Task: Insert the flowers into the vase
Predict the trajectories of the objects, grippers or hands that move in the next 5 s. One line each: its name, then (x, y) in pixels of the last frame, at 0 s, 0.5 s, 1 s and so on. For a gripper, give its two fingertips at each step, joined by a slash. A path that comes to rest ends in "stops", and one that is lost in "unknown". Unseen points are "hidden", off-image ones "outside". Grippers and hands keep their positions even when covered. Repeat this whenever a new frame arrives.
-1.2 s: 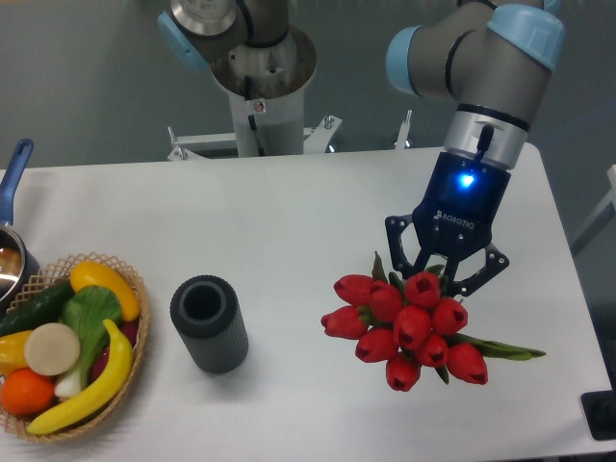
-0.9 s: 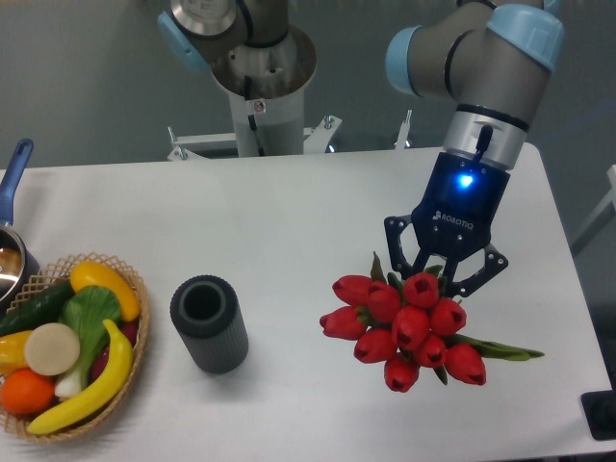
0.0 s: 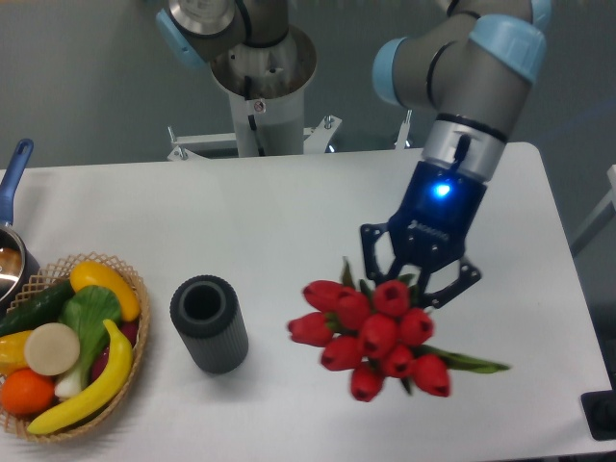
red tulip bouquet: (374, 334) (270, 280) (223, 216) (179, 209) (157, 212) (162, 227) (175, 264) (180, 275) (183, 285) (188, 292) (205, 295)
gripper: (407, 332)/(382, 321) (299, 317)/(280, 300) (240, 268)/(225, 250) (190, 260)/(178, 240) (165, 258)/(155, 238) (172, 269)/(161, 249) (188, 300)/(177, 280) (194, 303)/(183, 285) (198, 310)/(187, 292) (204, 317)/(191, 295) (220, 328)/(193, 285)

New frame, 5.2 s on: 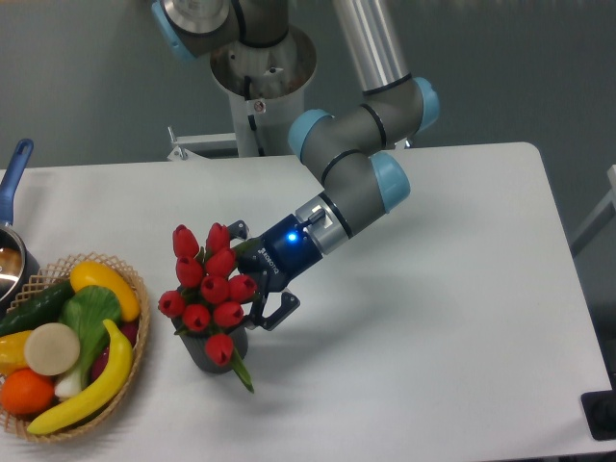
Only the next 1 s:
red tulip bouquet: (211, 296) (205, 293) (200, 290)
gripper: (228, 331)/(196, 282) (241, 327)/(206, 279) (304, 317)/(262, 278)

